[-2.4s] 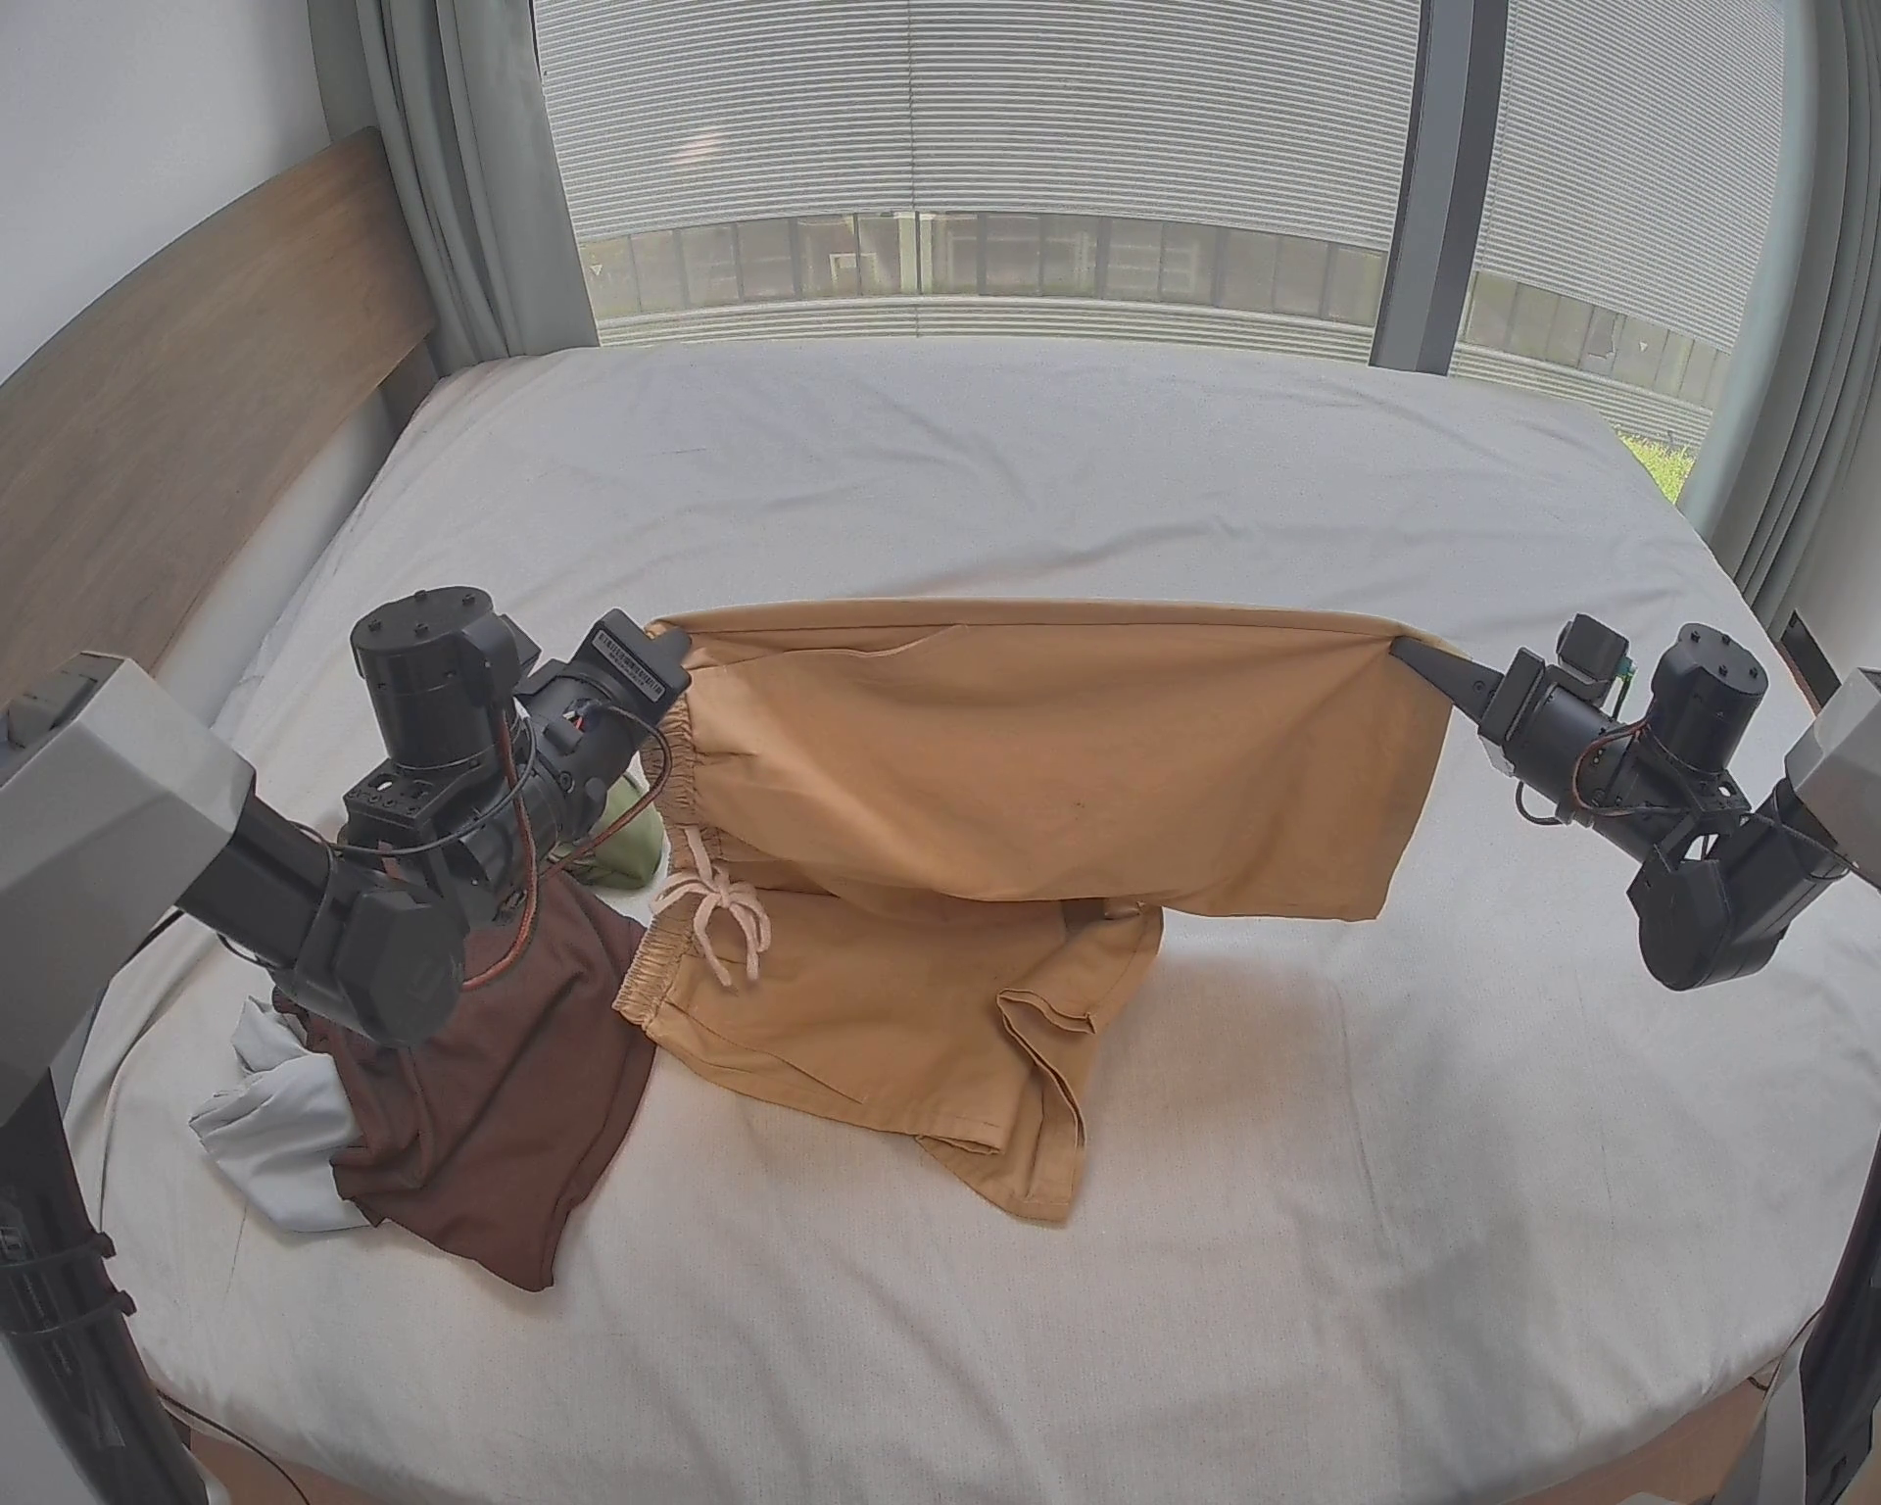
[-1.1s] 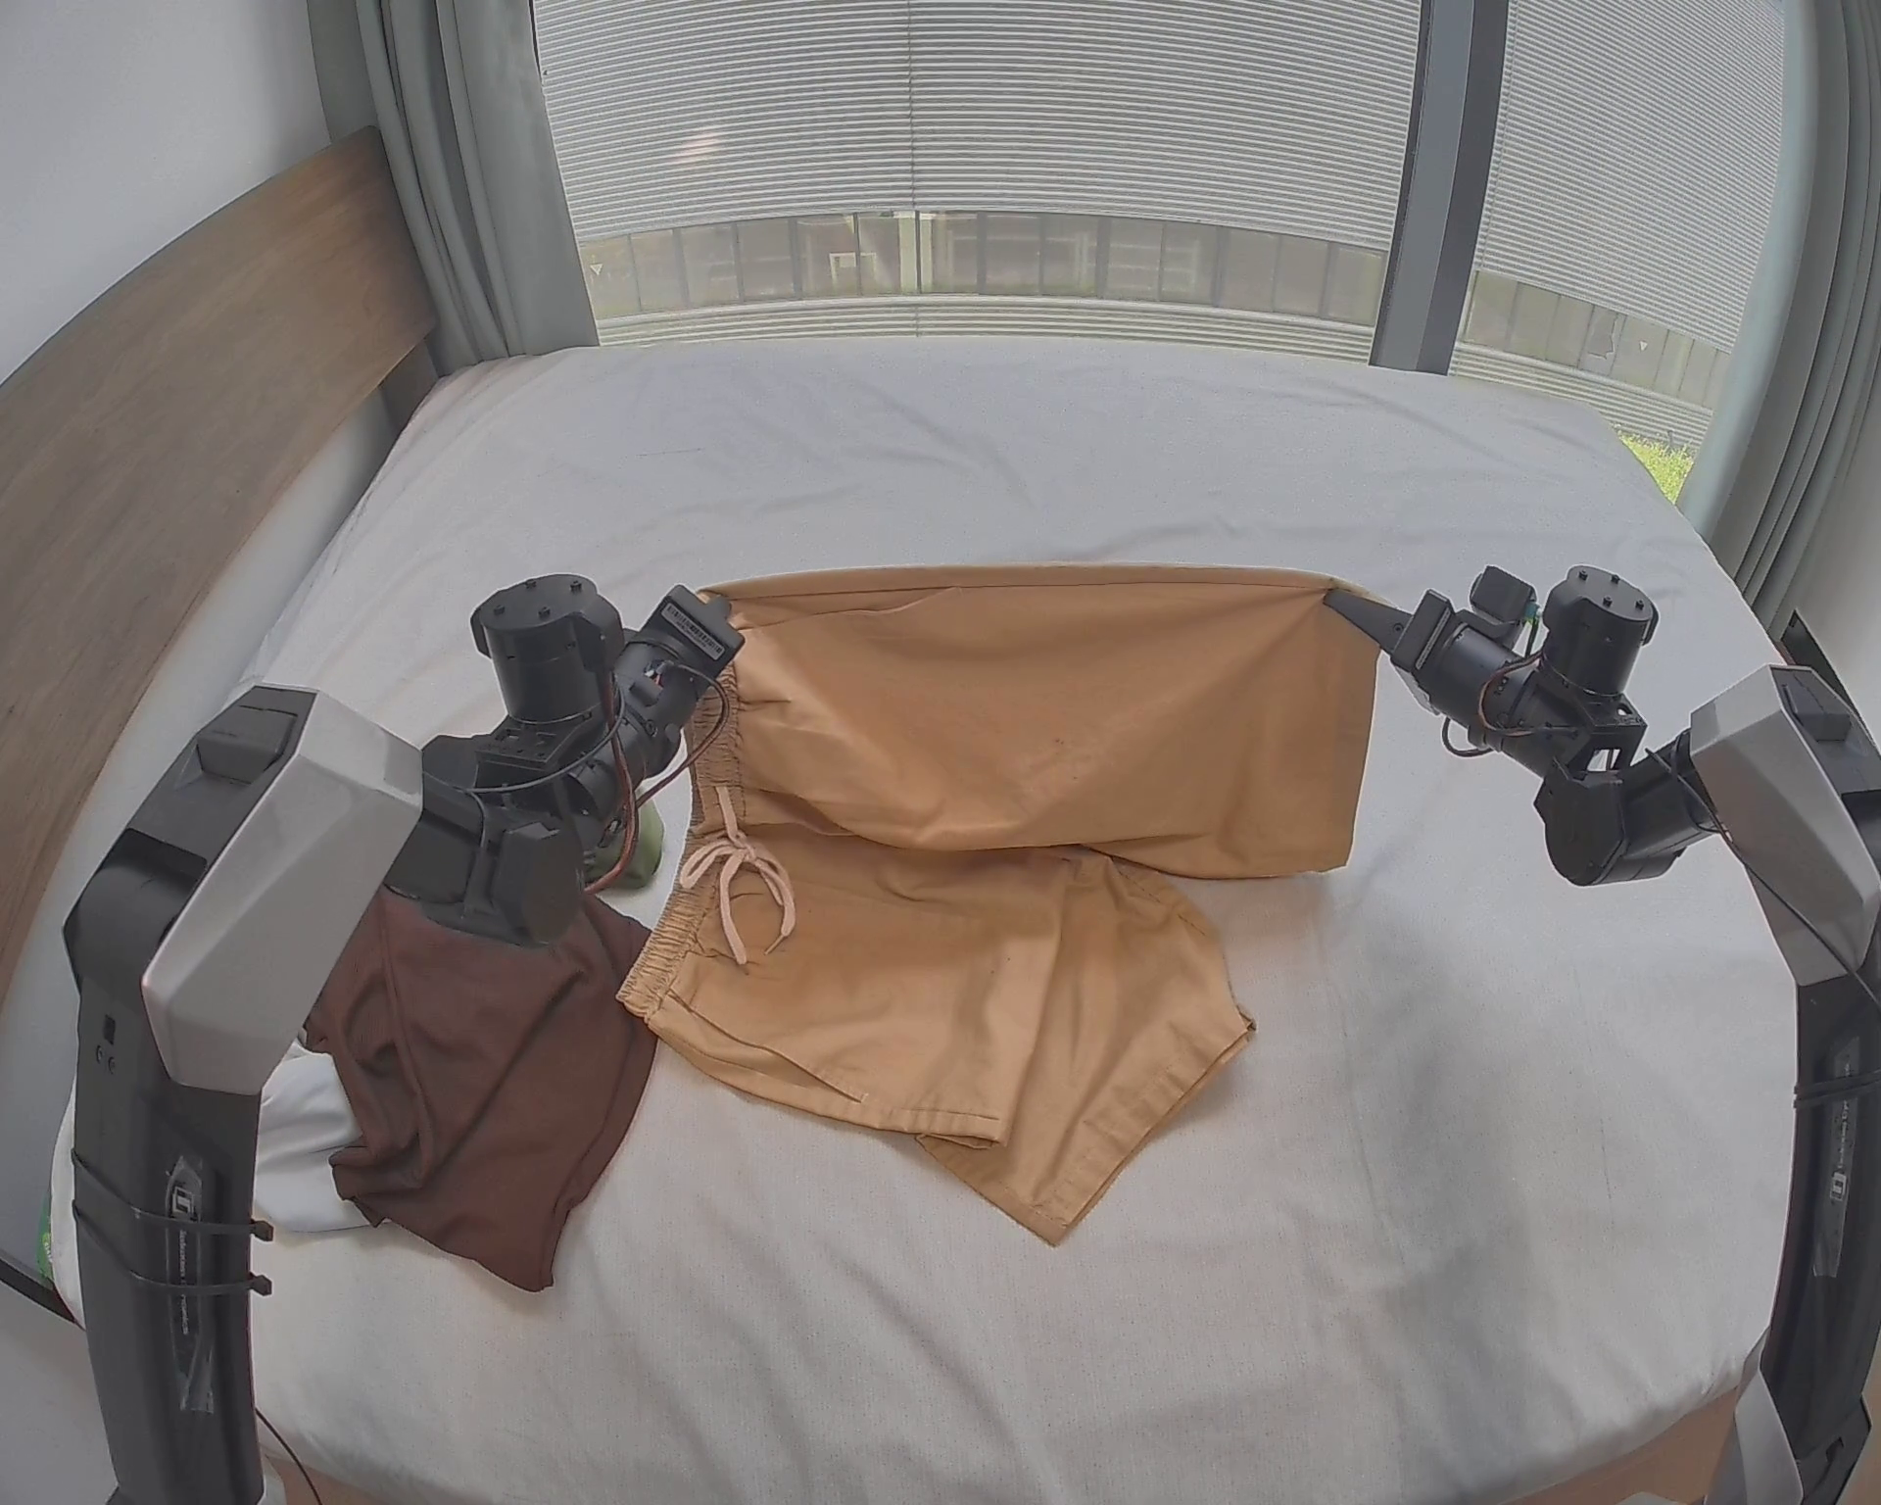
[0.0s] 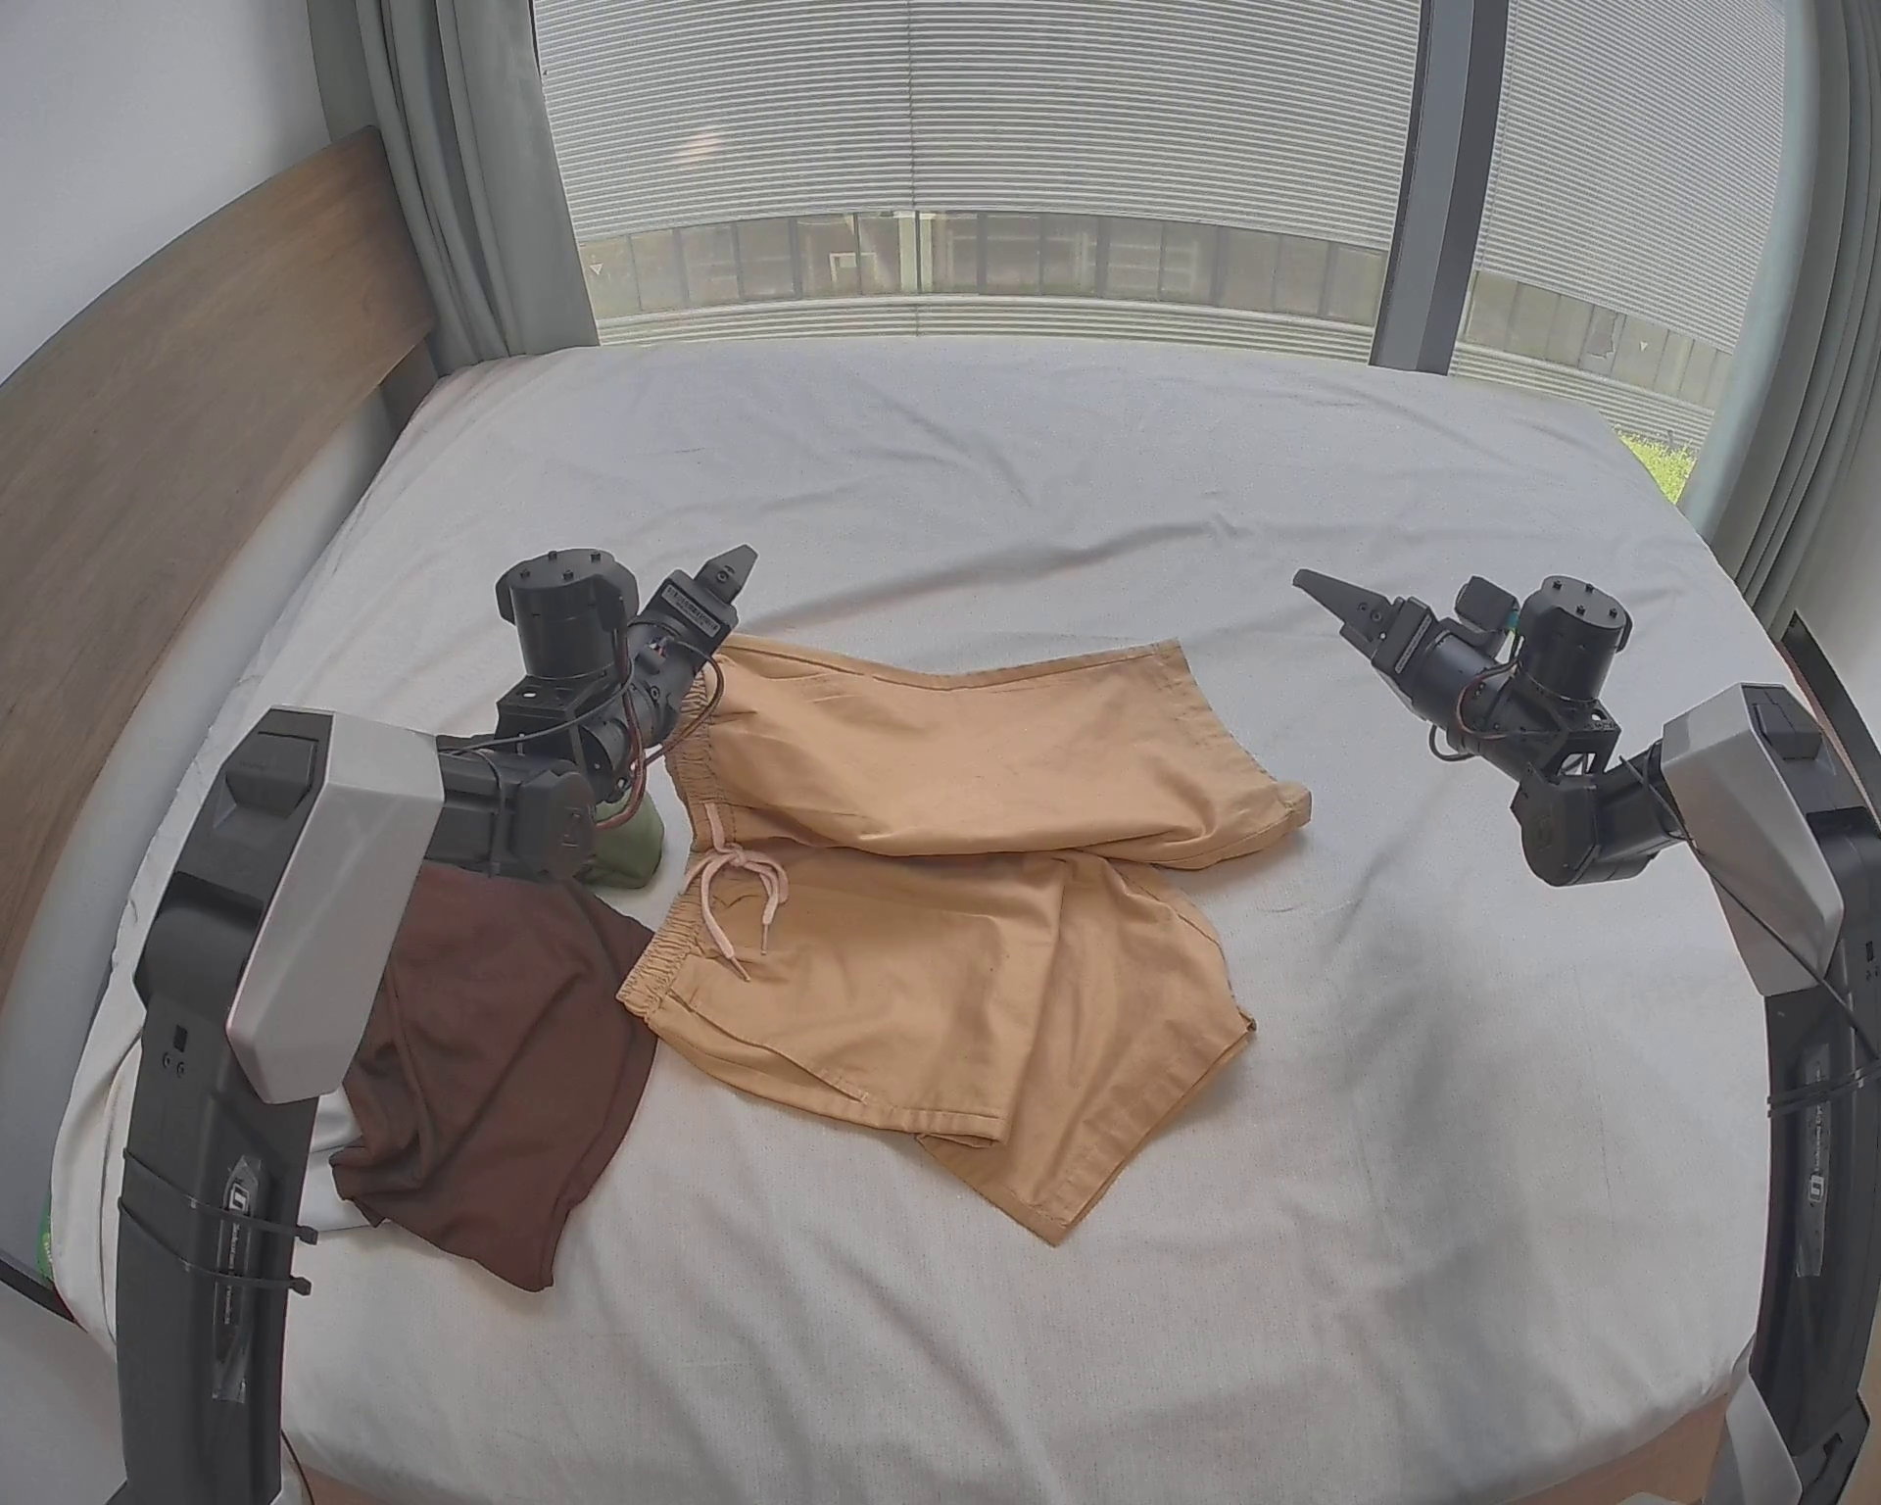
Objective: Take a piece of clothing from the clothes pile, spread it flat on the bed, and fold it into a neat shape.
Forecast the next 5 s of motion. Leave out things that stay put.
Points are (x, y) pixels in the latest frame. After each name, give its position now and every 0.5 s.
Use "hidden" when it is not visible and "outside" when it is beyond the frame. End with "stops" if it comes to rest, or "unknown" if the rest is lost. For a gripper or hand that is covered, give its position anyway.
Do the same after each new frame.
tan drawstring shorts: (973, 900) (974, 905) (976, 908) (976, 908) (976, 908) (976, 908) (976, 908) (976, 908) (983, 911) (996, 915) (1007, 918)
robot's left gripper: (697, 615) (684, 708) (663, 805) (650, 908) (651, 935) (652, 938) (655, 935) (659, 934) (661, 939) stops
robot's right gripper: (1351, 615) (1349, 736) (1313, 834) (1267, 927) (1260, 989) (1251, 1023) (1224, 998) (1244, 972) (1253, 979) (1305, 937) (1325, 904)

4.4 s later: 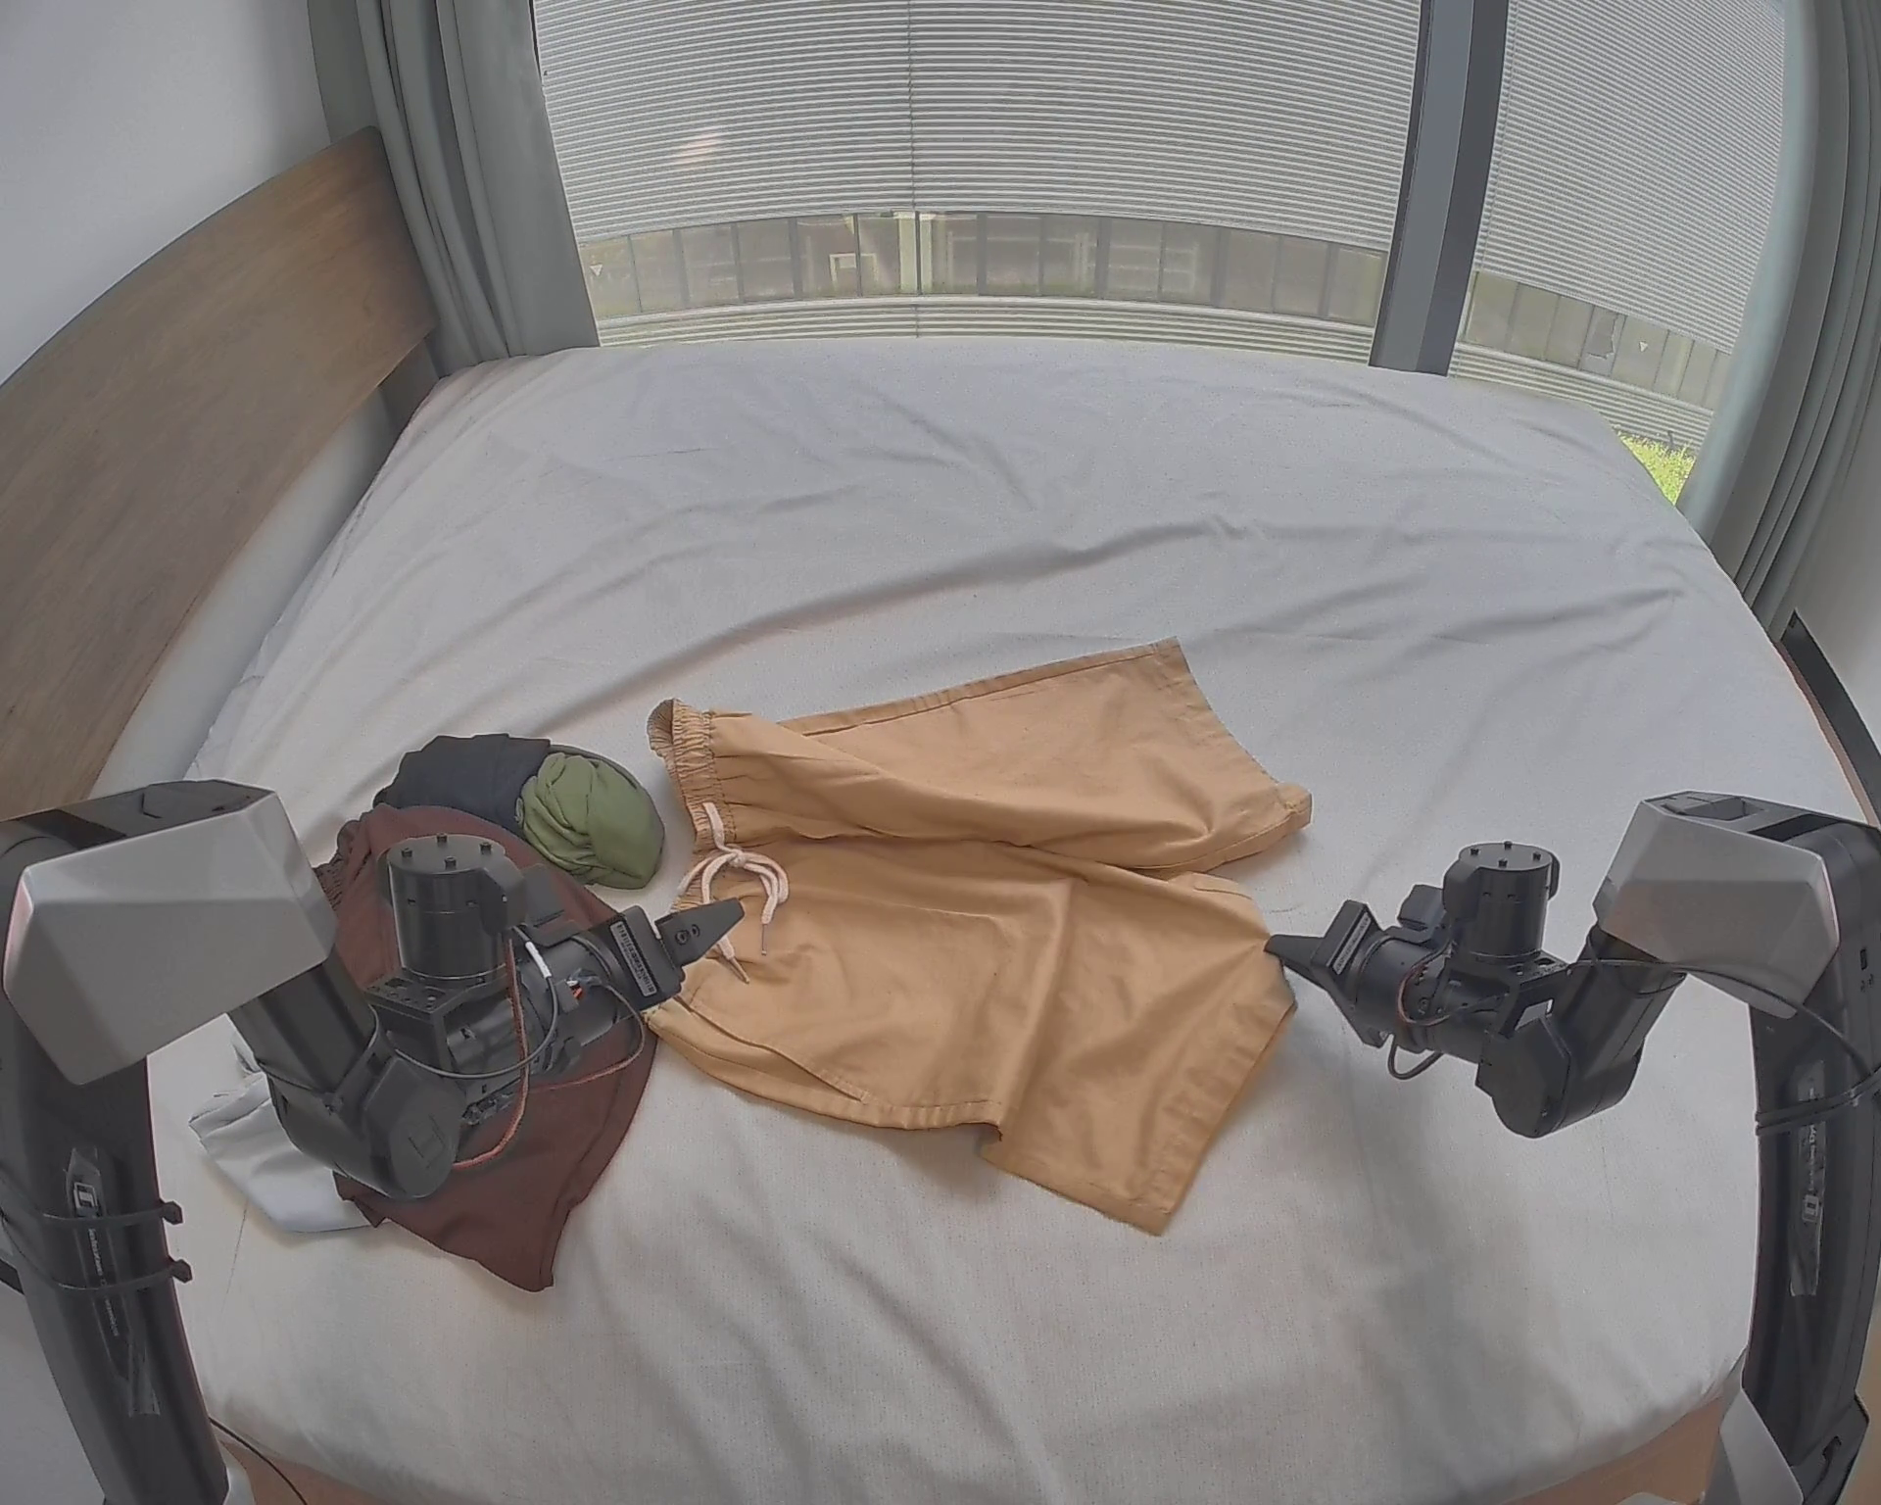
robot's left gripper: (662, 940) (664, 950) (660, 965) (652, 986) (637, 984) (647, 983) stops
robot's right gripper: (1296, 948) (1324, 904) (1339, 885) (1340, 855) (1340, 842) (1340, 833) (1335, 835) (1315, 963) (1311, 1057) (1290, 1126) (1275, 1153)

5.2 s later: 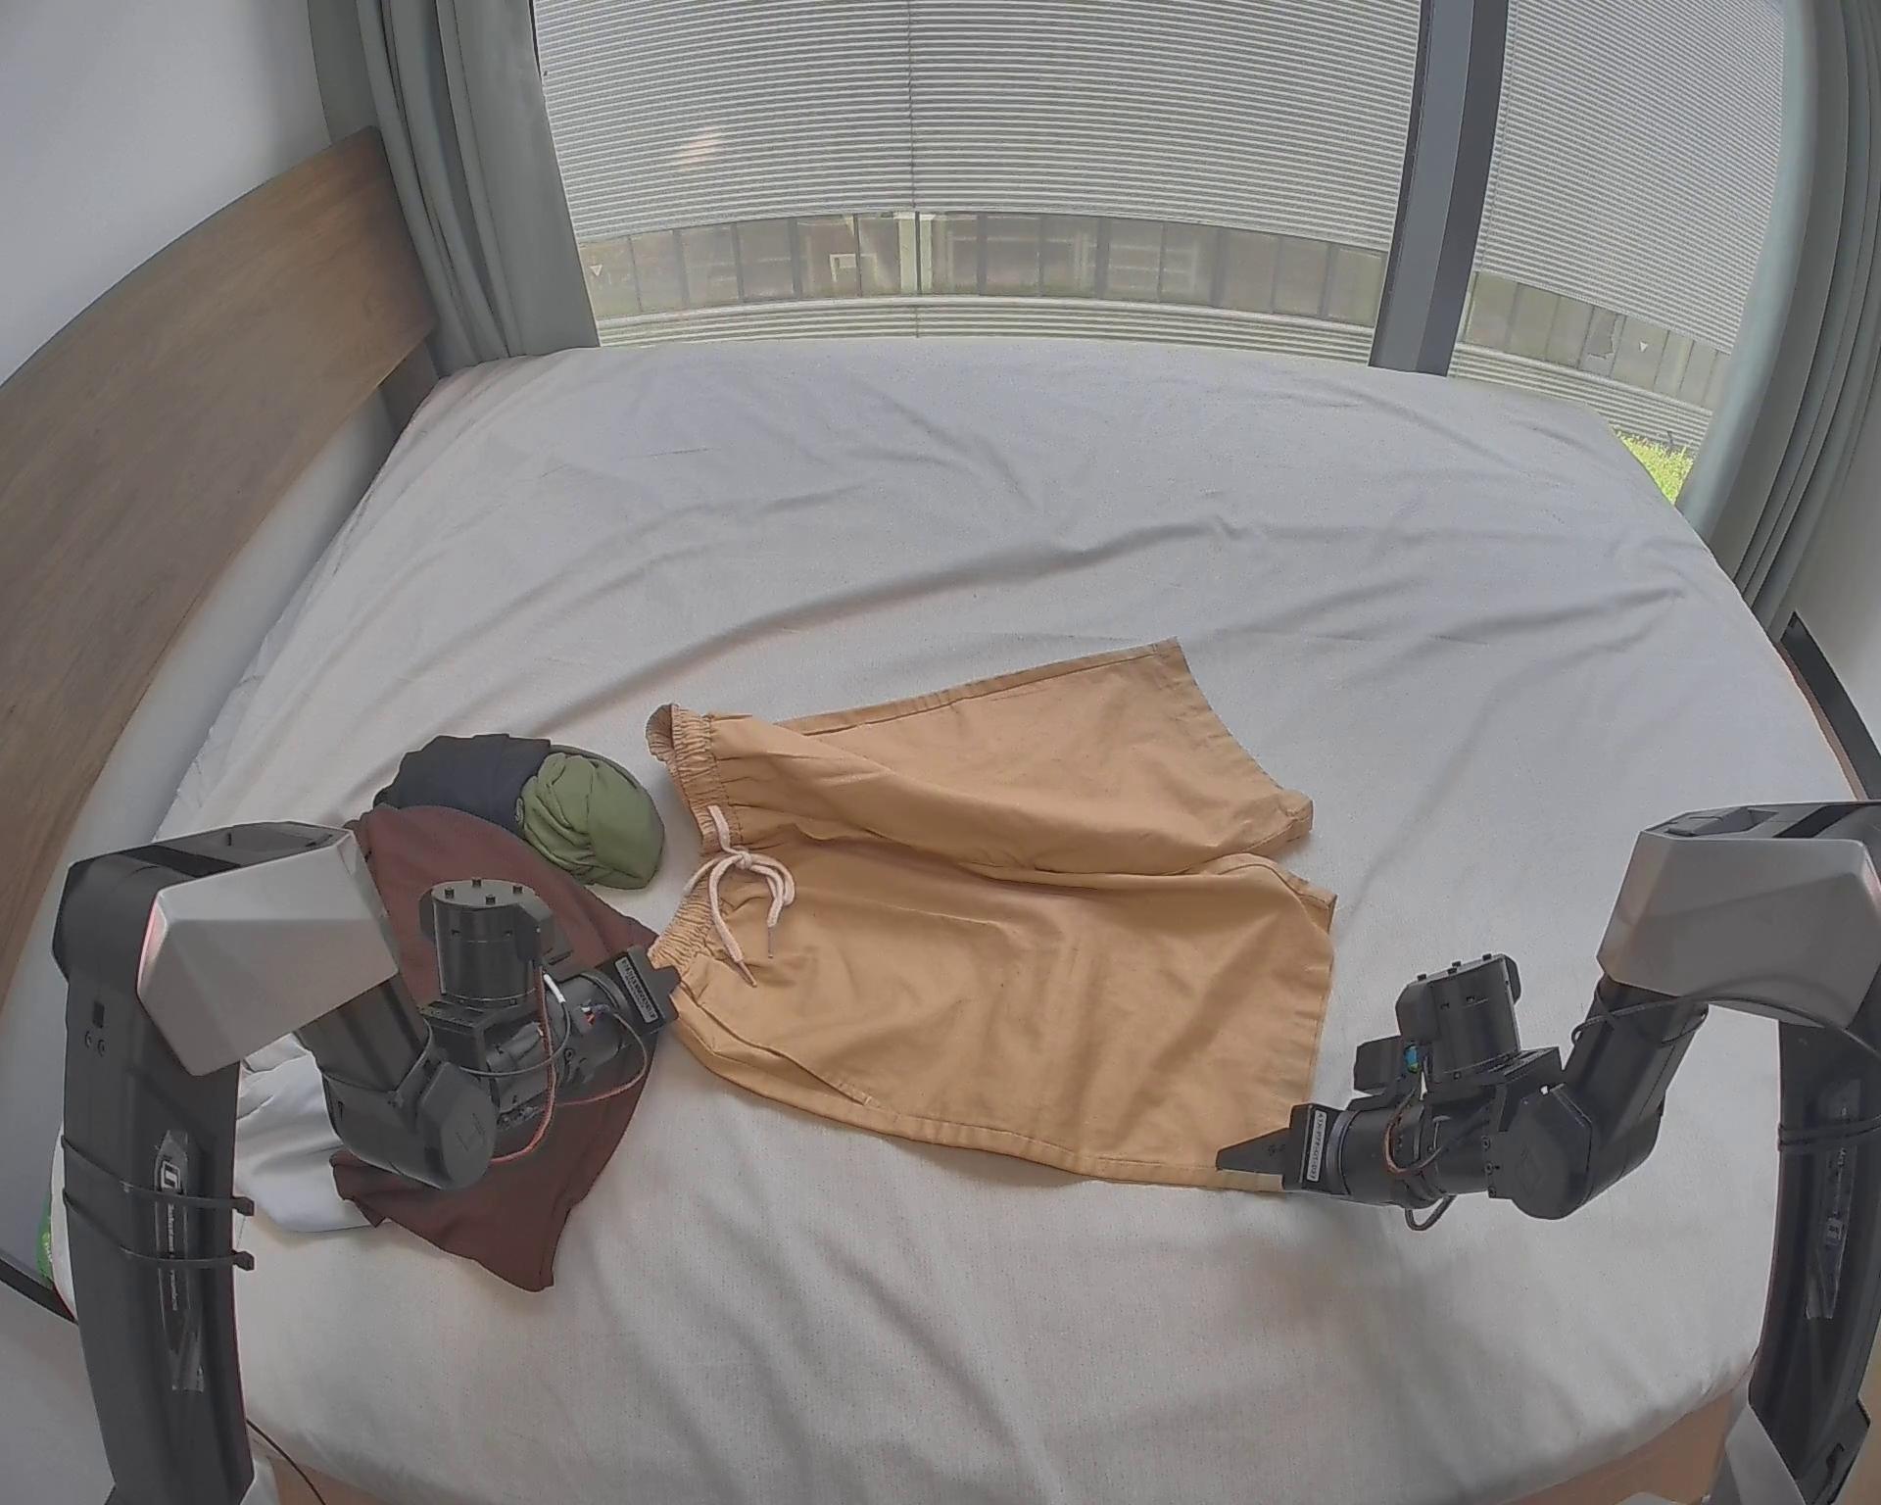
tan drawstring shorts: (1011, 920) (1009, 926) (1005, 944) (1008, 976) (1010, 1003) (1010, 1026) (1008, 1030) (1005, 1007) (997, 966) (997, 937) (1002, 923)
robot's left gripper: (654, 982) (654, 988) (638, 1049) (608, 1126) (602, 1179) (608, 1231) (610, 1243) (625, 1170) (638, 1094) (644, 1043) (642, 1018)
robot's right gripper: (1274, 1156) (1281, 1159) (1328, 1179) (1363, 1215) (1386, 1241) (1398, 1270) (1400, 1271) (1397, 1192) (1386, 1049) (1369, 943) (1355, 874)

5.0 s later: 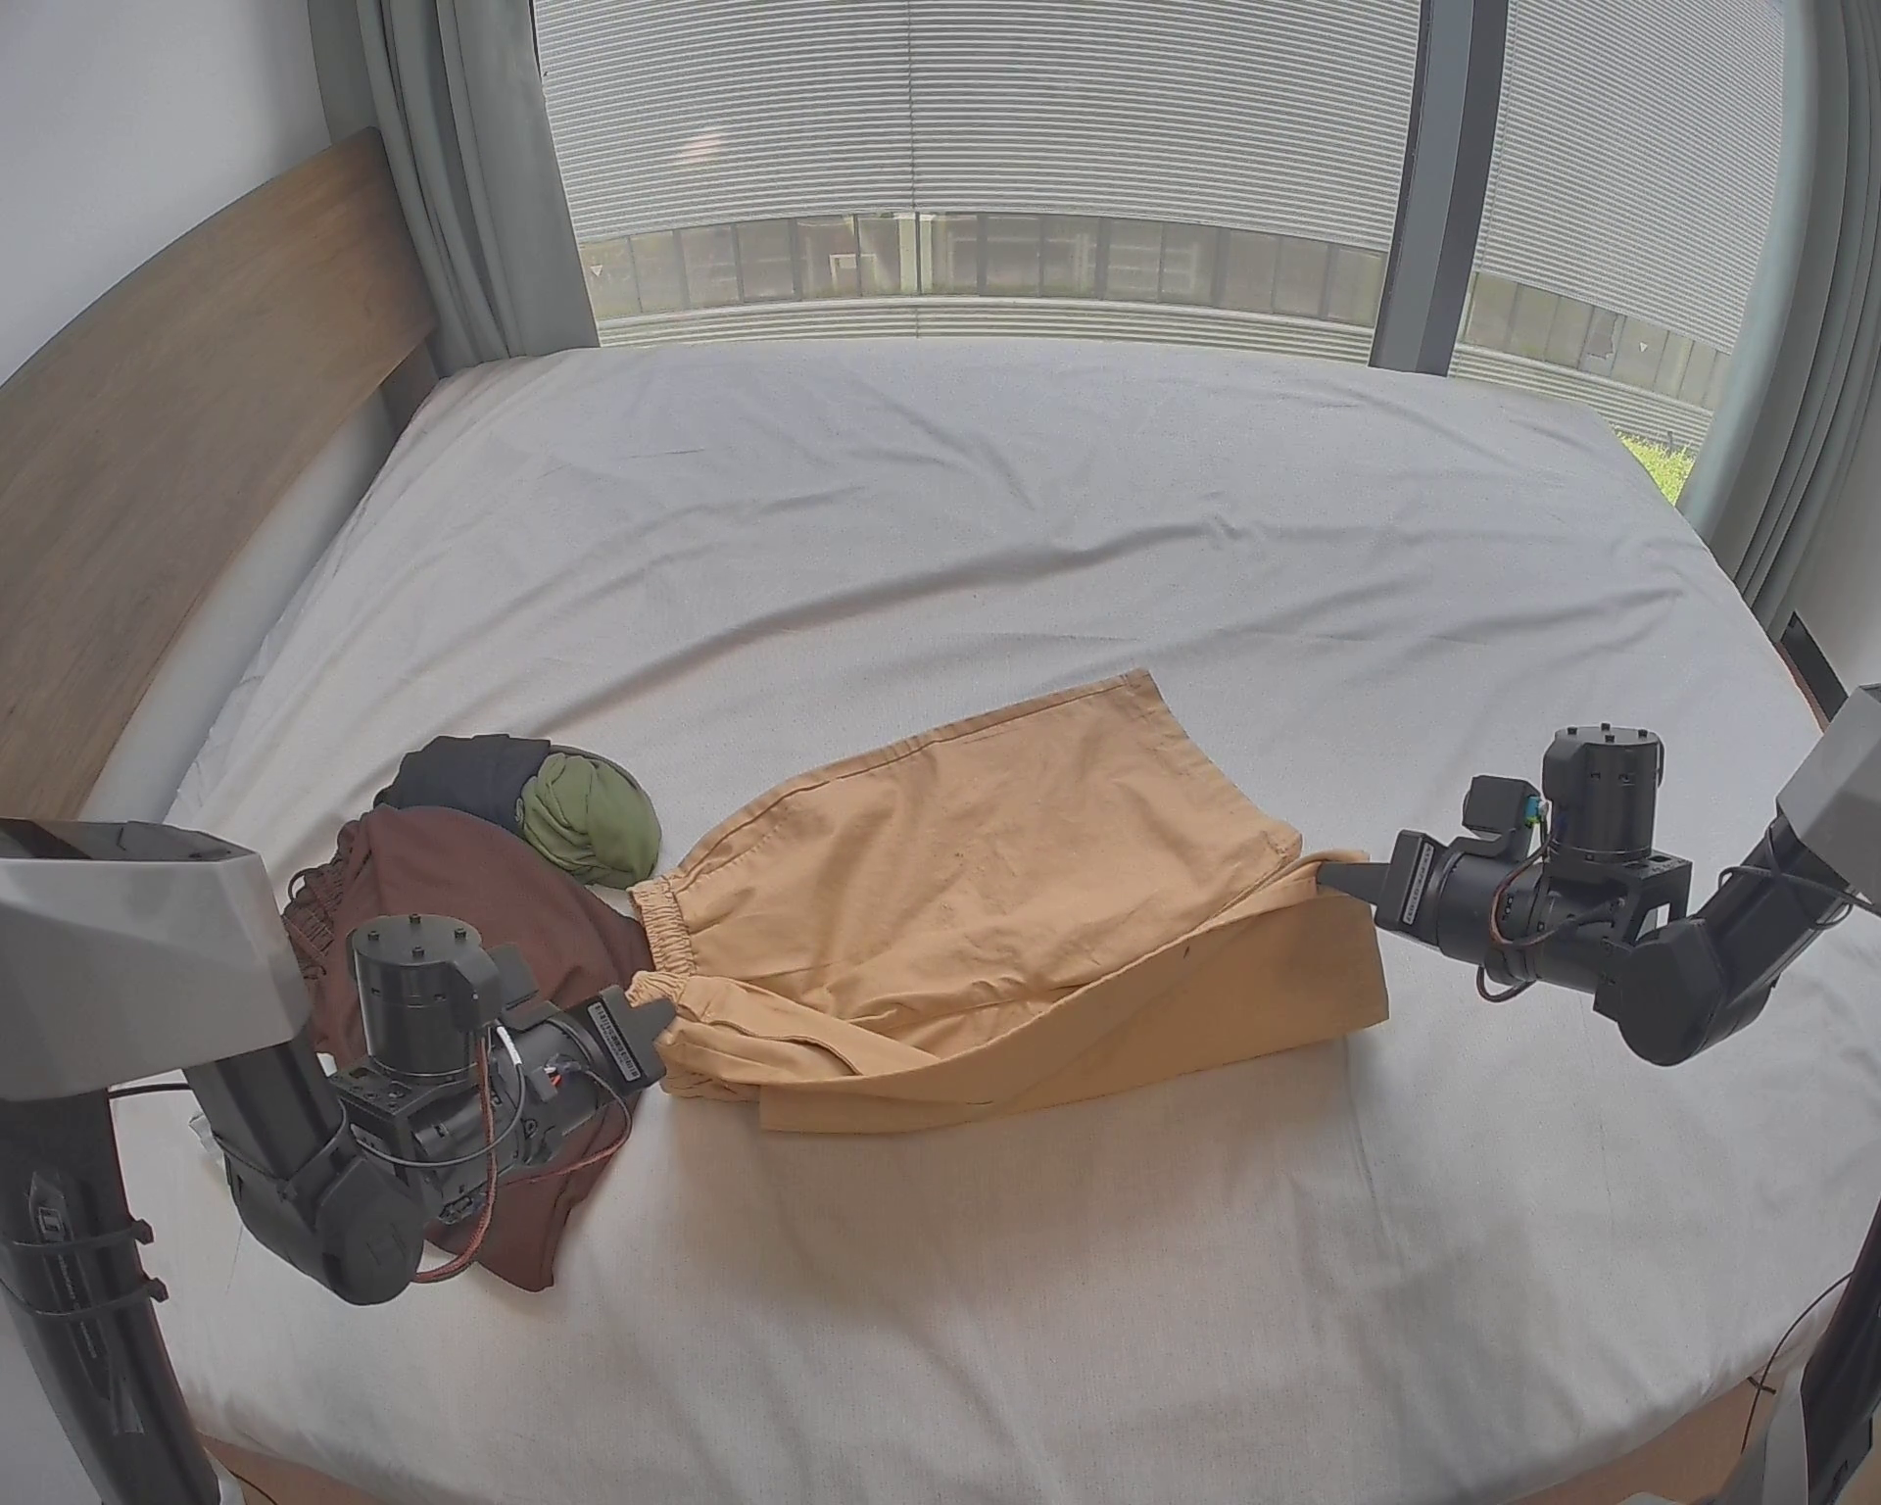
tan drawstring shorts: (1002, 923) (1017, 900) (1007, 882) (996, 864) (991, 855) (988, 855) (983, 862) stops
robot's left gripper: (642, 1018) (639, 979) (632, 944) (610, 920) (604, 916) (610, 889) (616, 883) (593, 863) (629, 873) (649, 896) (638, 914)
robot's right gripper: (1355, 874) (1340, 773) (1315, 702) (1288, 656) (1268, 632) (1247, 662) (1244, 664) (1243, 656) (1267, 697) (1297, 797) (1281, 876)

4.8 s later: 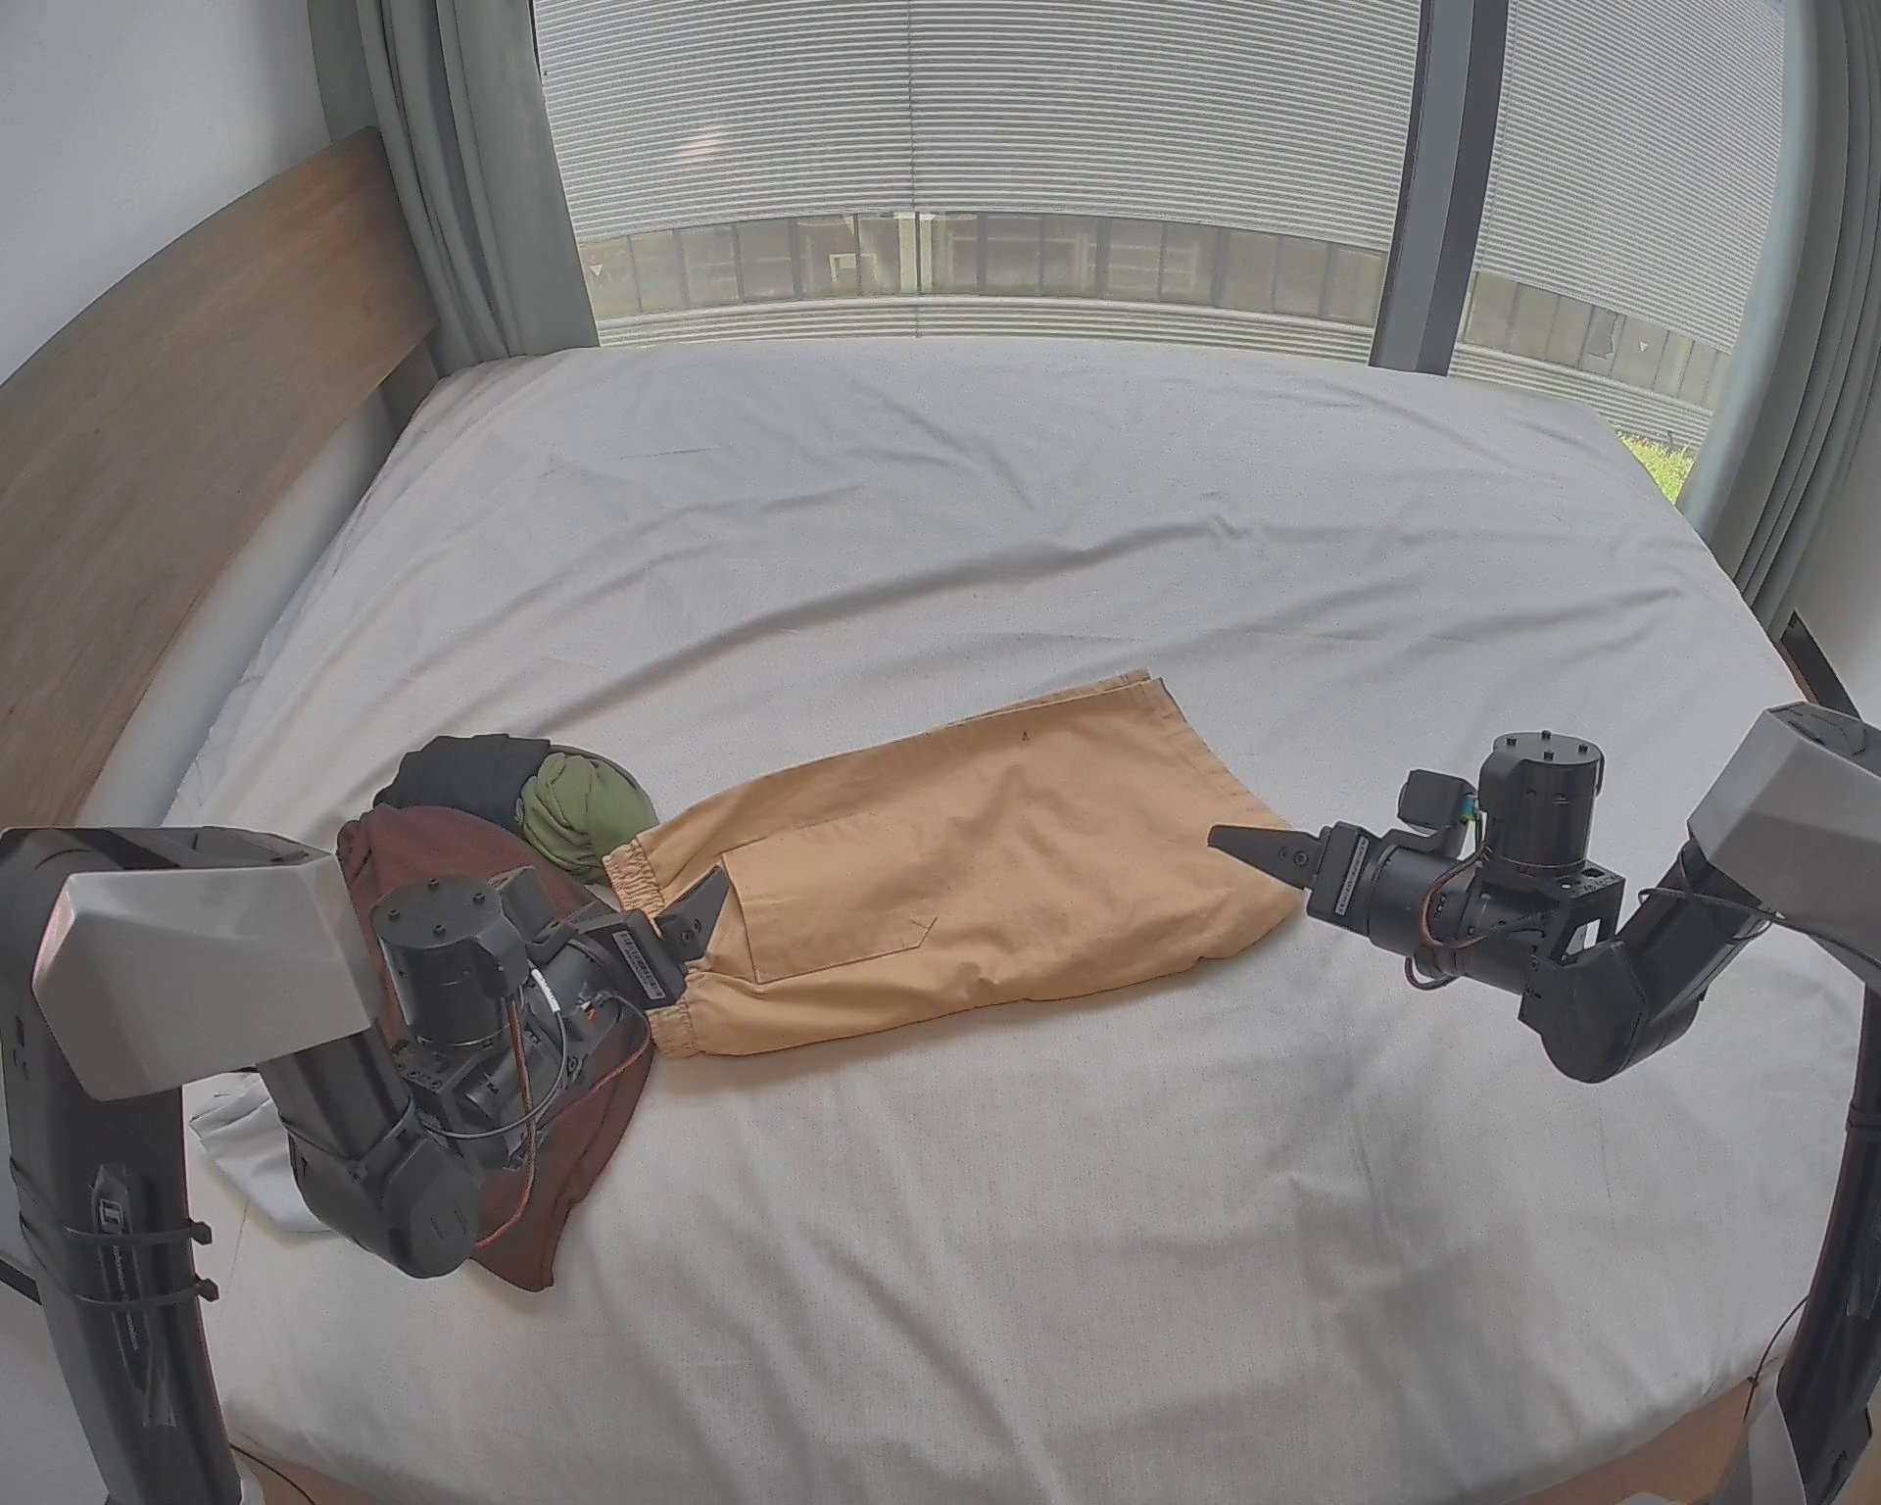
tan drawstring shorts: (976, 873) (976, 873) (976, 873) (976, 873) (976, 873) (976, 873) (976, 873) (978, 878) (996, 898) (1034, 945) (1079, 1005)
robot's left gripper: (639, 909) (632, 914) (630, 913) (630, 913) (631, 915) (625, 916) (625, 917) (626, 919) (617, 918) (605, 917) (598, 915)
robot's right gripper: (1287, 855) (1266, 905) (1250, 938) (1238, 950) (1217, 927) (1153, 909) (1139, 919) (1140, 940) (1168, 962) (1215, 999) (1281, 1092)

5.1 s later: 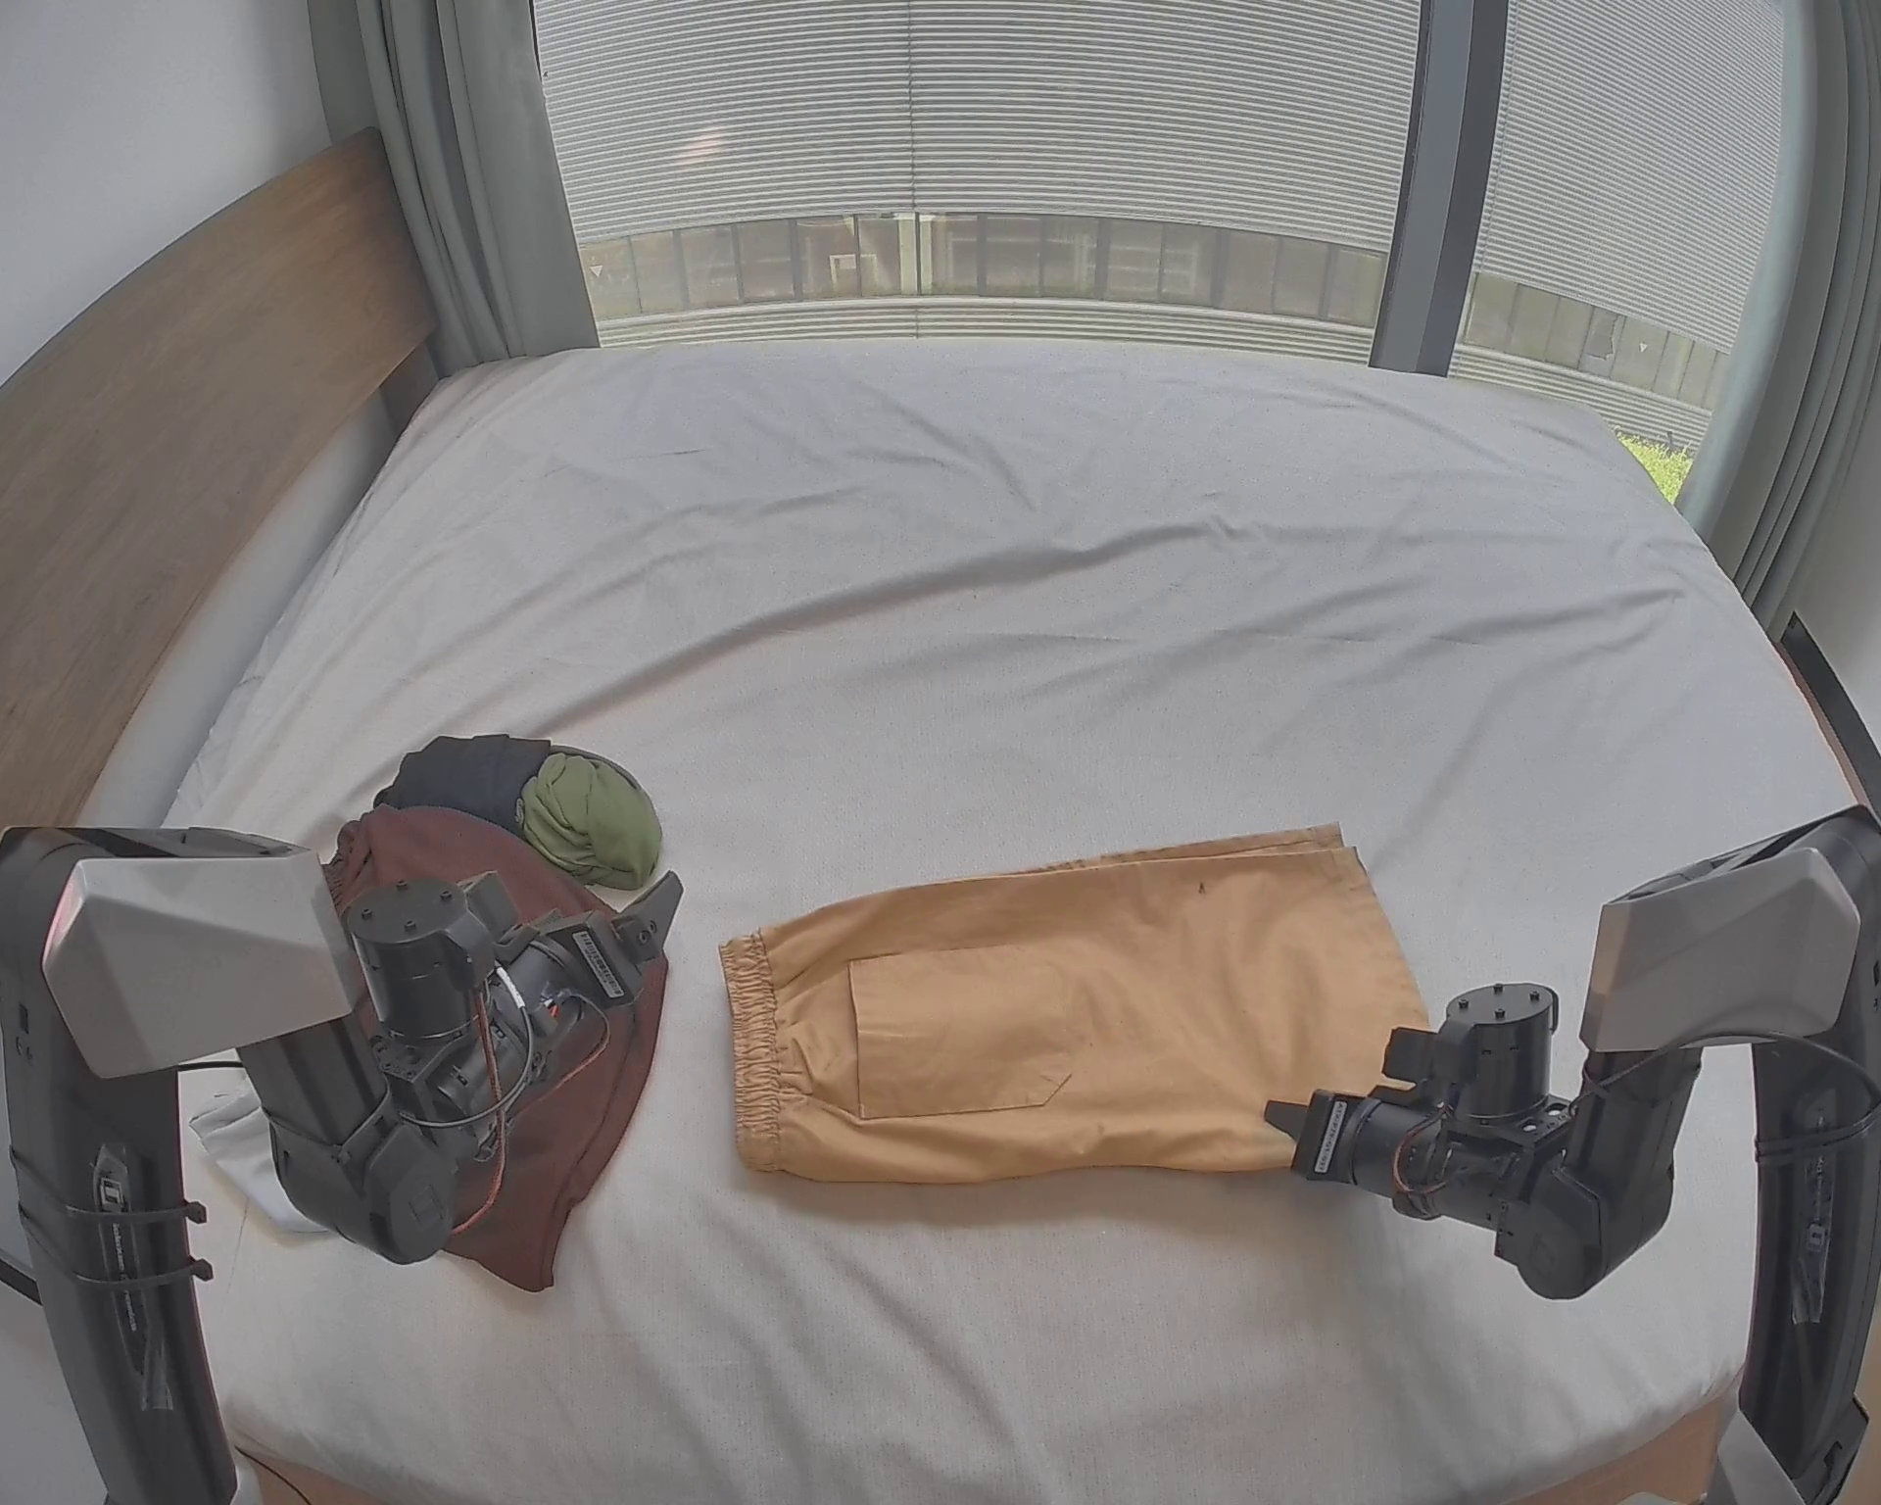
tan drawstring shorts: (1087, 1017) (1115, 1048) (1120, 1055) (1120, 1055) (1120, 1055) (1120, 1055) (1120, 1055) (1120, 1055) (1120, 1055) (1120, 1058) (1067, 1061)
robot's left gripper: (597, 915) (608, 920) (637, 937) (667, 1006) (703, 1042) (744, 1078) (775, 1088) (798, 1085) (826, 1068) (826, 1076) (766, 1057)
robot's right gripper: (1297, 1108) (1325, 1155) (1324, 1246) (1309, 1265) (1245, 1165) (1249, 1123) (1257, 1111) stops

